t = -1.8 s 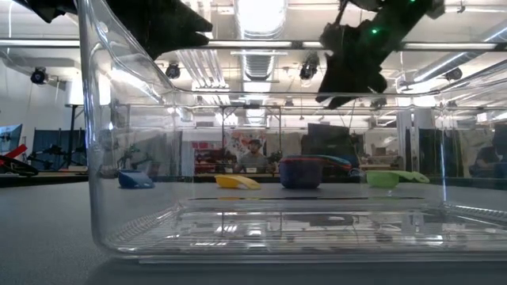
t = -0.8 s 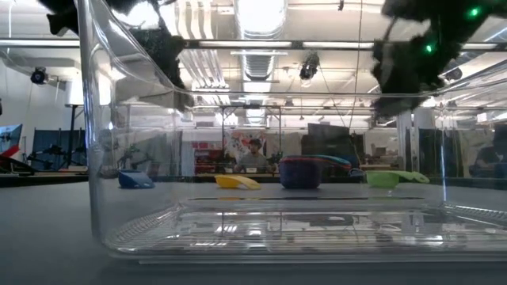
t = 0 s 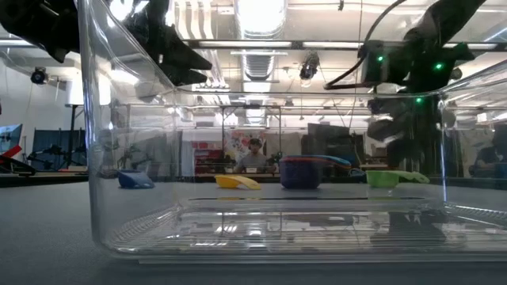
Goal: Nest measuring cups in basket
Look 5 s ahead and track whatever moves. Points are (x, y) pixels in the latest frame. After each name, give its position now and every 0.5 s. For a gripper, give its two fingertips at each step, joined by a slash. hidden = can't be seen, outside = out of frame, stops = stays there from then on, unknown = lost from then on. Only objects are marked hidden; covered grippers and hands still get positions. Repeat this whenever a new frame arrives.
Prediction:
green measuring cup: (391, 178) (391, 178) (373, 168) (341, 131) (317, 129) (308, 143) (308, 158) stops
robot's left gripper: (206, 78)/(210, 68) (210, 71)/(213, 60) (210, 71)/(214, 60) (210, 72)/(213, 61) (210, 72)/(213, 61) (210, 72)/(213, 62) (209, 76)/(212, 67) (177, 124)/(184, 119) (141, 128)/(148, 128) (116, 154)/(123, 156) (118, 166)/(125, 169)
robot's right gripper: (393, 165)/(409, 158) (389, 181)/(405, 173) (391, 177)/(398, 174) (345, 126)/(352, 128) (325, 130)/(332, 131) (319, 151)/(327, 150) (318, 145)/(329, 143) (344, 103)/(353, 103) (374, 98)/(375, 104) (377, 88)/(377, 96) (377, 88)/(377, 96)

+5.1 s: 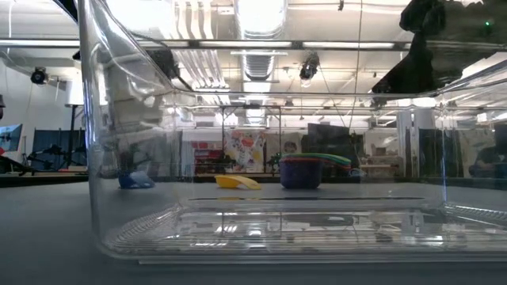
blue measuring cup: (135, 180) (136, 177) (141, 177) (140, 178) (140, 178) (140, 178) (140, 178) (139, 178) (170, 148) (225, 100) (239, 92)
robot's left gripper: (117, 170)/(125, 175) (113, 183)/(120, 191) (127, 181)/(128, 181) (154, 153)/(154, 153) (138, 159)/(142, 163) (154, 153)/(161, 157) (124, 162)/(132, 166) (117, 177)/(123, 183) (156, 158)/(156, 158) (221, 105)/(221, 105) (231, 99)/(231, 99)
robot's right gripper: (377, 88)/(377, 96) (378, 91)/(377, 98) (378, 92)/(377, 99) (377, 92)/(377, 99) (378, 92)/(377, 99) (378, 93)/(377, 100) (378, 94)/(378, 101) (378, 93)/(378, 101) (378, 94)/(378, 101) (366, 78)/(369, 88) (329, 29)/(327, 48)

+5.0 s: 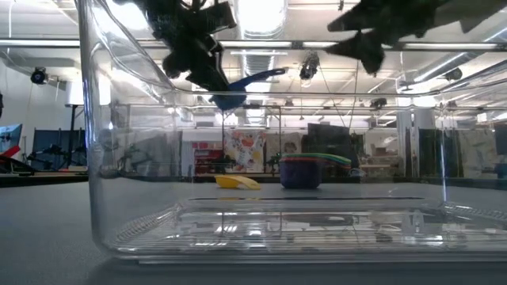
blue measuring cup: (239, 92) (240, 94) (237, 97) (234, 99) (237, 100) (265, 149) (281, 182) (280, 183) (280, 183) (280, 183) (261, 174)
robot's left gripper: (231, 99)/(231, 99) (230, 100)/(230, 100) (228, 103)/(227, 103) (225, 105)/(225, 105) (225, 105)/(225, 105) (213, 85)/(211, 85) (211, 86)/(209, 82) (225, 84)/(227, 76) (229, 78)/(230, 69) (215, 75)/(216, 67) (209, 66)/(210, 56)
robot's right gripper: (329, 29)/(327, 48) (293, 44)/(293, 53) (257, 75)/(260, 81) (254, 92)/(257, 96) (259, 95)/(260, 98) (274, 104)/(274, 104) (295, 104)/(295, 104) (308, 142)/(305, 142) (281, 168)/(274, 166) (275, 181)/(271, 179) (260, 172)/(260, 172)

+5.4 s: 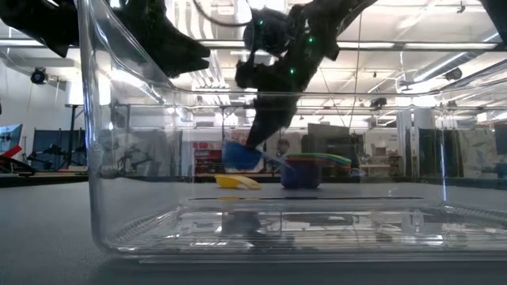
blue measuring cup: (250, 157) (284, 113) (310, 150) (309, 156) stops
yellow measuring cup: (235, 182) (235, 182) (235, 182) (235, 182) (235, 182) (235, 182) (237, 182) (248, 170) (270, 115) (301, 129) (313, 149)
robot's left gripper: (209, 65)/(210, 55) (209, 64)/(210, 54) (210, 62)/(211, 52) (210, 63)/(211, 53) (210, 60)/(211, 50) (193, 56)/(194, 45) (191, 59)/(191, 49) (191, 59)/(191, 49) (191, 59)/(191, 49) (192, 56)/(192, 45) (192, 54)/(191, 43)
robot's right gripper: (253, 149)/(253, 149) (287, 107)/(287, 107) (313, 143)/(313, 143) (306, 136)/(312, 140) (257, 109)/(266, 117) (234, 150)/(244, 154) (233, 183)/(244, 184) (239, 176)/(239, 176) (258, 114)/(258, 114) (300, 132)/(300, 132) (302, 144)/(304, 145)

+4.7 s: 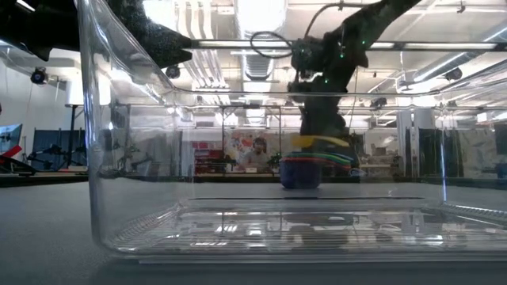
green measuring cup: (308, 161) (308, 161) (308, 161) (308, 161) (308, 161) (307, 160) (306, 159) (304, 158) (299, 141) (295, 110) (294, 64)
blue measuring cup: (309, 158) (309, 158) (309, 158) (309, 158) (309, 158) (308, 157) (306, 156) (305, 155) (300, 139) (295, 106) (295, 60)
yellow measuring cup: (314, 141) (312, 154) (312, 154) (312, 154) (312, 154) (311, 154) (309, 153) (307, 152) (302, 136) (298, 103) (297, 57)
nested purple, orange, red and teal measuring cups: (306, 171) (306, 171) (306, 171) (306, 171) (306, 171) (305, 171) (303, 170) (301, 169) (296, 154) (290, 124) (288, 81)
robot's right gripper: (303, 142)/(303, 142) (299, 139)/(304, 142) (312, 142)/(319, 147) (316, 144)/(328, 149) (319, 153)/(333, 157) (315, 161)/(330, 165) (324, 170)/(334, 170) (327, 170)/(331, 170) (318, 150)/(321, 151) (320, 116)/(322, 119) (328, 80)/(327, 87)

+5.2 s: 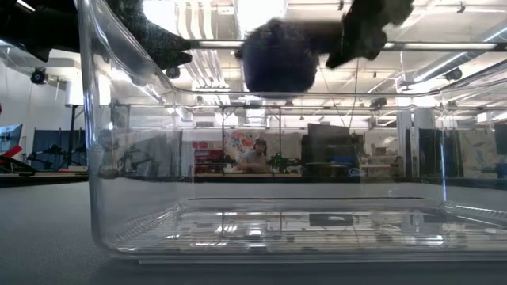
green measuring cup: (293, 40) (294, 15) (291, 44) (290, 97) (314, 120) stops
blue measuring cup: (295, 36) (296, 11) (293, 37) (291, 88) (315, 111) stops
yellow measuring cup: (297, 32) (298, 8) (296, 31) (296, 78) (320, 100) stops
nested purple, orange, red and teal measuring cups: (287, 58) (286, 39) (281, 78) (280, 135) (305, 158) stops
robot's left gripper: (192, 58)/(191, 48) (192, 59)/(192, 48) (192, 59)/(192, 48) (192, 59)/(192, 49) (192, 60)/(192, 49) (193, 50)/(193, 39) (162, 20)/(160, 10) (131, 32)/(130, 29) (120, 42)/(120, 42) (129, 72)/(129, 72) (129, 80)/(129, 80)
robot's right gripper: (335, 54)/(332, 64) outside/(352, 10) (374, 57)/(359, 76) (380, 107)/(357, 124) outside/(346, 42) outside (371, 8)/(371, 8) (397, 31)/(396, 32) (409, 29)/(408, 29) (415, 67)/(415, 67) (423, 76)/(423, 76)

